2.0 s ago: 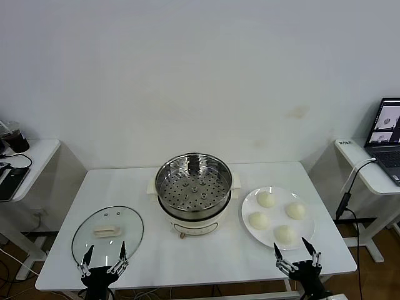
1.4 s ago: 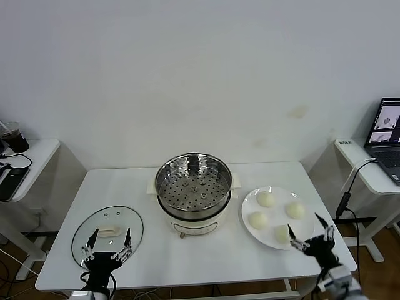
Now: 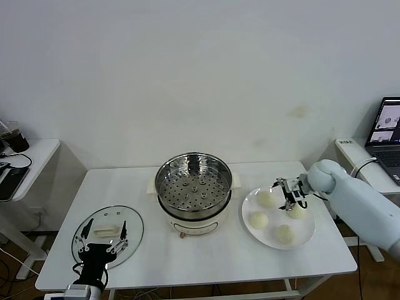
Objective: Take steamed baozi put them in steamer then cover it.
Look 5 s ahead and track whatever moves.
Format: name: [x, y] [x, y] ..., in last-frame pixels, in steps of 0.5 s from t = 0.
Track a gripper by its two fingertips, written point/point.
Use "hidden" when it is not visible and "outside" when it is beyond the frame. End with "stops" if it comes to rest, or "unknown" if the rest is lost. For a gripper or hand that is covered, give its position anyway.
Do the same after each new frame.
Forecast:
white baozi: [266, 199] [266, 198] [266, 198] [268, 193] [262, 175] [242, 147] [218, 157] [198, 166] [195, 169] [192, 172] [192, 173]
robot's left gripper: [92, 220]/[124, 222] [89, 218]/[121, 221] [89, 217]/[122, 220] [90, 218]/[123, 221] [94, 216]/[126, 219] [91, 216]/[123, 218] [83, 215]/[117, 217] [81, 216]/[115, 217] [82, 214]/[116, 215] [84, 209]/[118, 212] [94, 205]/[127, 209]
robot's right gripper: [272, 190]/[278, 210] [266, 190]/[272, 208] [265, 192]/[270, 207] [268, 189]/[273, 202] [265, 158]/[270, 173] [229, 141]/[237, 157] [200, 156]/[211, 169] [191, 163]/[204, 172] [188, 165]/[205, 176] [200, 148]/[218, 163] [253, 155]/[265, 177]

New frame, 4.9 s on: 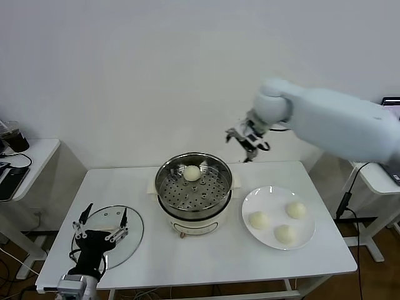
white baozi: [259, 220] [259, 220] [259, 220] [259, 220] [259, 220] [258, 219] [264, 200] [241, 171] [202, 165] [186, 178] [173, 189]
robot's left gripper: [92, 205]/[125, 209] [97, 207]/[130, 212] [96, 210]/[128, 215] [93, 211]/[125, 216] [93, 211]/[125, 216] [92, 211]/[125, 216] [93, 210]/[125, 215] [91, 208]/[123, 213] [85, 207]/[118, 211] stops
robot's right gripper: [243, 148]/[256, 169] [277, 194]/[286, 217] [273, 206]/[281, 228] [259, 208]/[266, 229] [255, 211]/[261, 231] [257, 212]/[261, 228] [264, 190]/[268, 206] [239, 154]/[243, 172] [191, 160]/[193, 178] [174, 174]/[175, 191] [180, 172]/[182, 193]

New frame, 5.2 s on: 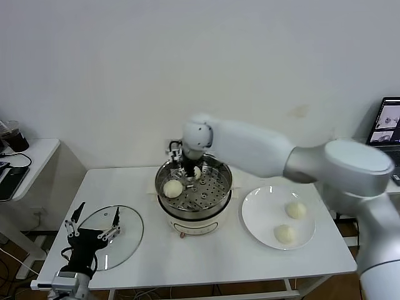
white baozi: [285, 234] [285, 234] [285, 234] [285, 234] [285, 234] [285, 233] [287, 224] [278, 186] [239, 165] [211, 178] [192, 196]
robot's left gripper: [84, 204]/[117, 208] [90, 205]/[122, 210] [92, 208]/[124, 213] [90, 210]/[123, 215] [88, 210]/[121, 215] [88, 211]/[121, 215] [88, 209]/[121, 214] [88, 208]/[120, 213] [85, 209]/[118, 213] [80, 209]/[114, 213] [80, 208]/[114, 212]
robot's right gripper: [188, 165]/[192, 186] [238, 168]/[248, 190] [277, 203]/[288, 226] [287, 220]/[298, 243] [283, 223]/[292, 244] [281, 226]/[288, 242] [285, 218]/[291, 233] [275, 175]/[280, 192] [232, 154]/[239, 171] [195, 176]/[206, 190] [184, 194]/[199, 204]

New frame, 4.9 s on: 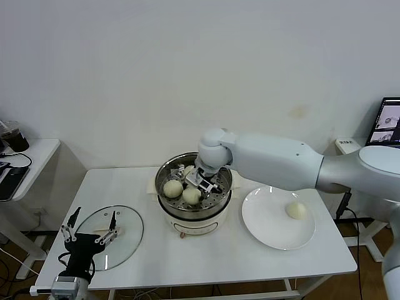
white baozi: [296, 210] [296, 210] [296, 210] [296, 210] [296, 210] [296, 210] [296, 210] [296, 210] [298, 200] [267, 189] [236, 177]
robot's left gripper: [80, 208]/[113, 212] [80, 208]/[114, 211] [79, 205]/[113, 209] [86, 203]/[119, 208] [89, 205]/[122, 211] [86, 207]/[119, 213] [84, 208]/[117, 214] [83, 209]/[116, 214] [84, 207]/[117, 212] stops
robot's right gripper: [185, 191]/[199, 202] [183, 193]/[204, 205] [197, 172]/[217, 187] [243, 163]/[256, 185] [286, 188]/[295, 210] [298, 198]/[304, 219] [296, 200]/[301, 221] [297, 203]/[300, 219] [298, 192]/[301, 207] [274, 155]/[278, 172] [231, 154]/[233, 172]

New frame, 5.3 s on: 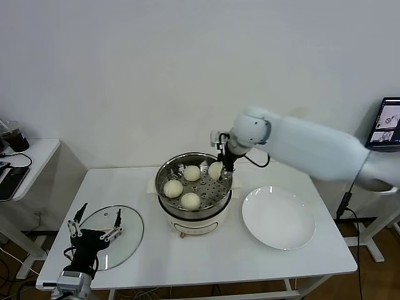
white baozi: [217, 171] [212, 182] [211, 186] stops
robot's left gripper: [86, 204]/[119, 210] [86, 204]/[118, 210] [86, 204]/[119, 209] [88, 203]/[121, 208] [93, 205]/[125, 210] [92, 205]/[123, 211] [99, 208]/[116, 223] [104, 217]/[108, 233] [99, 214]/[102, 231] [101, 209]/[103, 226] [102, 209]/[104, 222]
robot's right gripper: [219, 164]/[220, 182] [215, 175]/[214, 192] [216, 165]/[214, 186] [227, 150]/[222, 172] [252, 131]/[235, 151] [301, 150]/[276, 159] [328, 190]/[302, 192] [334, 209]/[307, 209] [335, 217]/[308, 217] [331, 221]/[305, 220] [326, 222]/[300, 222]

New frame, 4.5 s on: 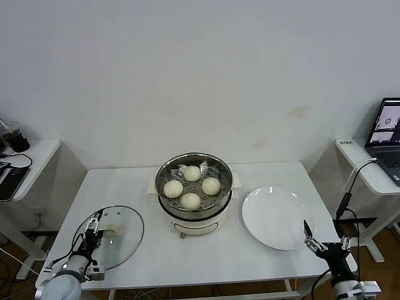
glass lid with cream handle: [107, 238] [105, 237] [103, 236] [107, 221] [113, 202] [132, 185] [166, 175] [186, 180] [193, 179] stops
robot's left gripper: [101, 209]/[103, 226] [102, 209]/[104, 222] [102, 215]/[102, 217] [94, 208]/[95, 210] [85, 180]/[86, 181] [125, 160]/[127, 161] [162, 152]/[163, 153] [182, 156]/[182, 157] [190, 157]/[190, 158] stops
robot's right gripper: [331, 221]/[305, 220] [326, 222]/[300, 222] [323, 222]/[297, 222] [318, 220]/[292, 222] [316, 222]/[289, 225] [310, 224]/[284, 228] [302, 226]/[276, 231] [297, 229]/[272, 234] [293, 231]/[268, 236] [291, 231]/[266, 236] [288, 231]/[263, 237]

